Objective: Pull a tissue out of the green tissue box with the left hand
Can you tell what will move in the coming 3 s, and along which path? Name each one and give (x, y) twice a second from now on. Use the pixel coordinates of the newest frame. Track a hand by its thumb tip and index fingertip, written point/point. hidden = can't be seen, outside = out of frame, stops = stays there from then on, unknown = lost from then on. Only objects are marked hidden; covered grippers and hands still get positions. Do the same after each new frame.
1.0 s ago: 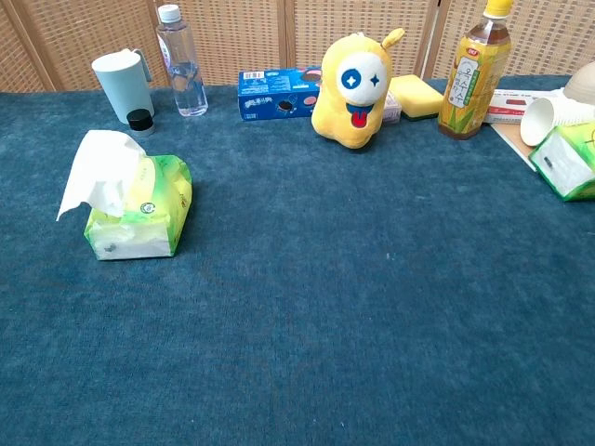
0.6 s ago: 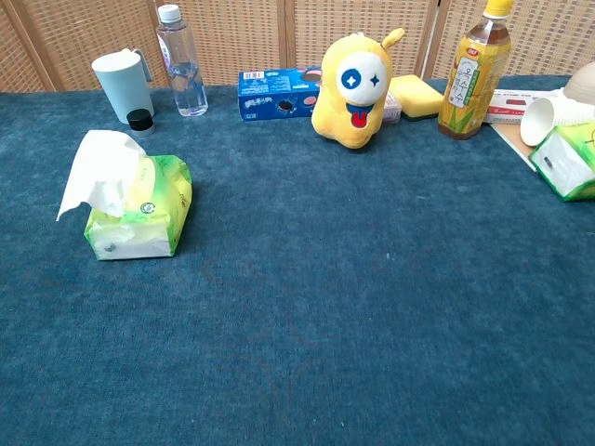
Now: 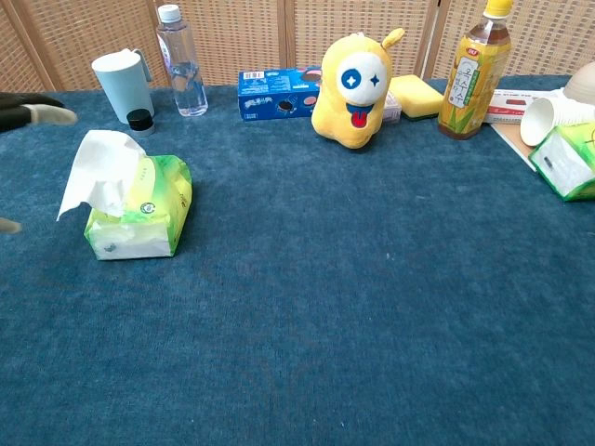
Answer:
white tissue: (101, 173) (103, 171) (82, 149) (46, 48) hidden hidden (5, 203)
green tissue pack: (139, 208) (138, 209) (124, 215) stops
five-fingered robot hand: (19, 228)/(74, 119) (91, 200)/(139, 149) (95, 149)/(108, 140) outside outside outside outside

